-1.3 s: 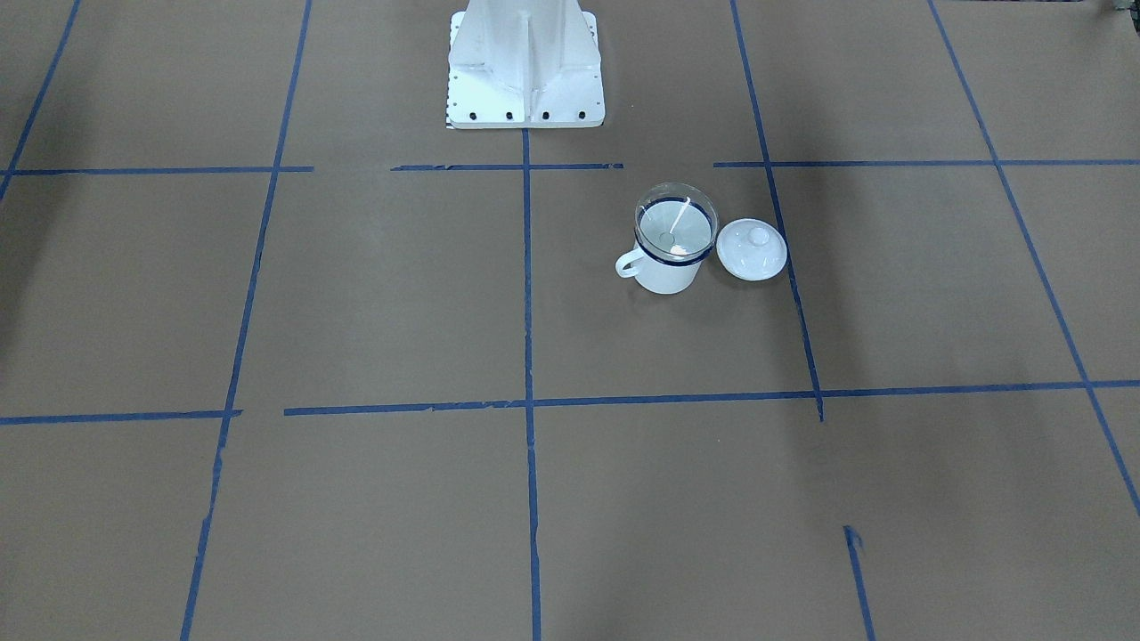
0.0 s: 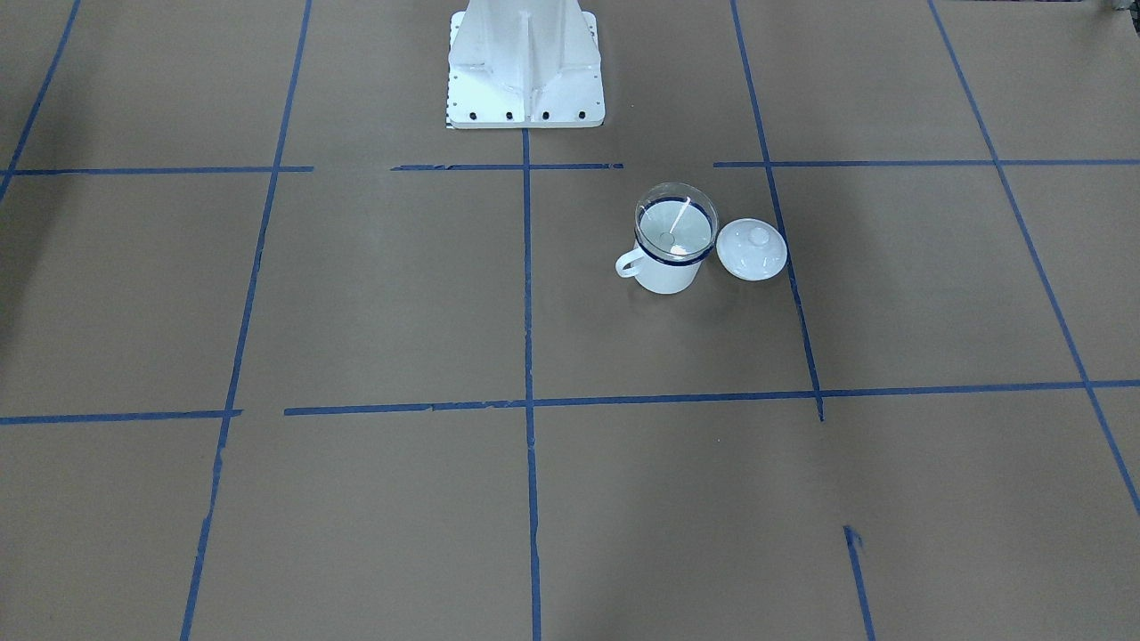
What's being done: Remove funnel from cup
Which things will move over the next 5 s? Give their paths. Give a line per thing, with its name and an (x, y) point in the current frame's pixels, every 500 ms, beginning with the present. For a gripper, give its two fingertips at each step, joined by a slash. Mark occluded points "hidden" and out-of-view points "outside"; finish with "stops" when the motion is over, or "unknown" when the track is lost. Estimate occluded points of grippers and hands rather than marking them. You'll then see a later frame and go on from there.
clear plastic funnel: (675, 223) (675, 223) (675, 223) (675, 223) (675, 223) (675, 223) (675, 223) (680, 229) (685, 236) (702, 296) (721, 362)
robot's left gripper: outside outside (986, 256)/(915, 236) (772, 237)/(708, 231) (687, 243)/(625, 244) (663, 248)/(616, 251) (652, 248)/(625, 249) (655, 245)/(629, 246) (651, 237)/(649, 237) (665, 203)/(662, 203) (684, 292)/(682, 293)

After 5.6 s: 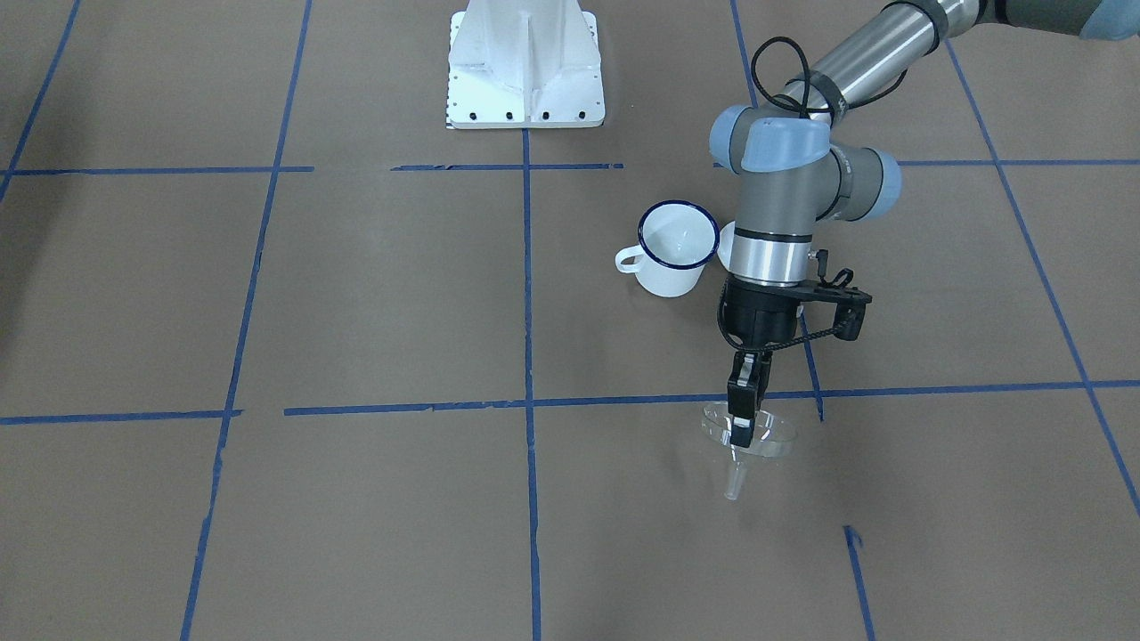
clear plastic funnel: (743, 440) (749, 454) (756, 469) (762, 483) stops
robot's left gripper: (738, 442)/(737, 443) (764, 486)/(764, 487) (771, 485)/(767, 498) (781, 439)/(740, 463) (831, 334)/(761, 325) (872, 272)/(804, 257) (831, 261)/(768, 253) (803, 253)/(745, 245) (791, 250)/(742, 244) (783, 246)/(736, 239) (779, 245)/(736, 239)

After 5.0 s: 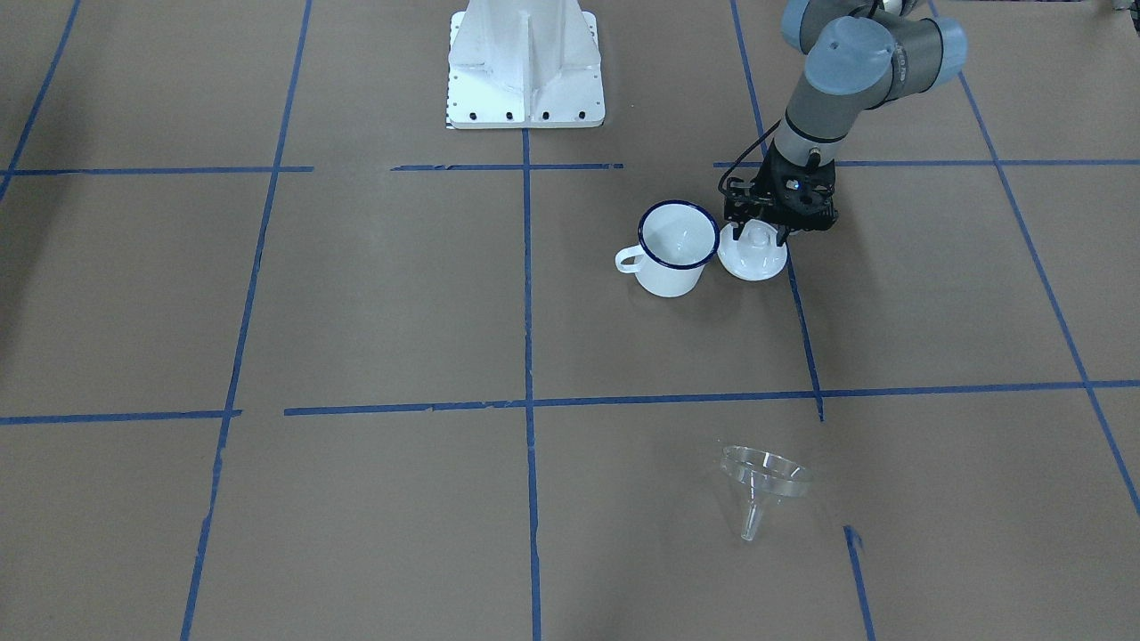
white round lid: (752, 249) (761, 233) (771, 217) (765, 207) (704, 220) (674, 228) stops
robot's left gripper: (778, 245)/(736, 239) (767, 245)/(745, 242) (783, 234)/(760, 230) (792, 192)/(767, 188) (724, 212)/(698, 211) (692, 220)/(667, 220) (691, 219)/(667, 218) (696, 220)/(672, 220) stops

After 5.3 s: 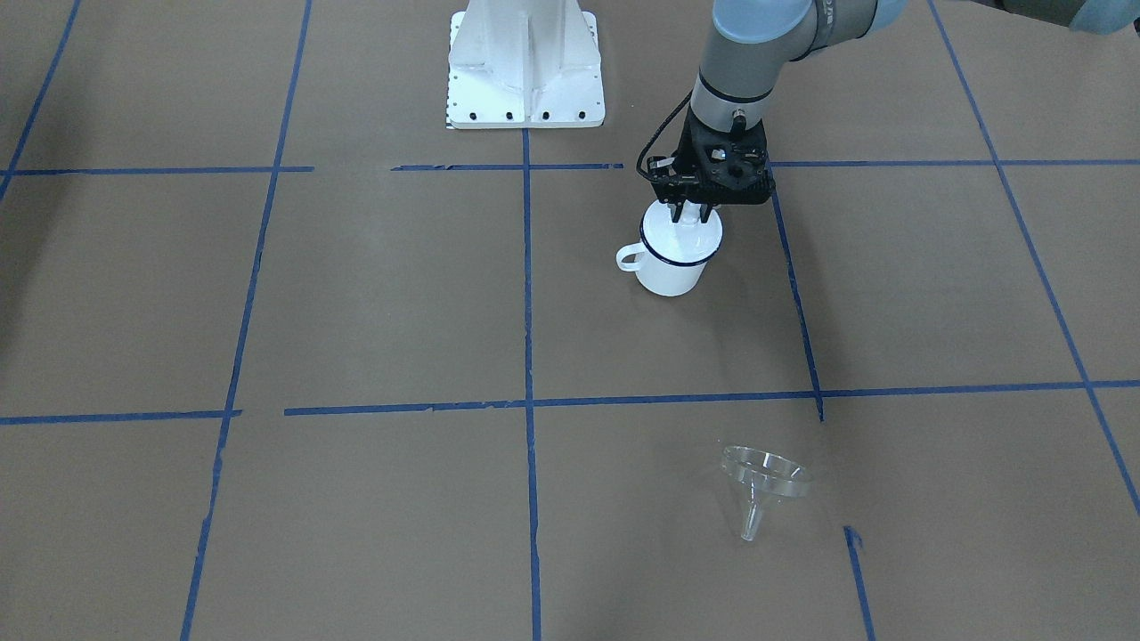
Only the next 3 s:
robot's left gripper: (704, 222)/(674, 222) (732, 217)/(666, 213) (906, 250)/(832, 232) (1118, 251)/(1045, 232) outside outside outside

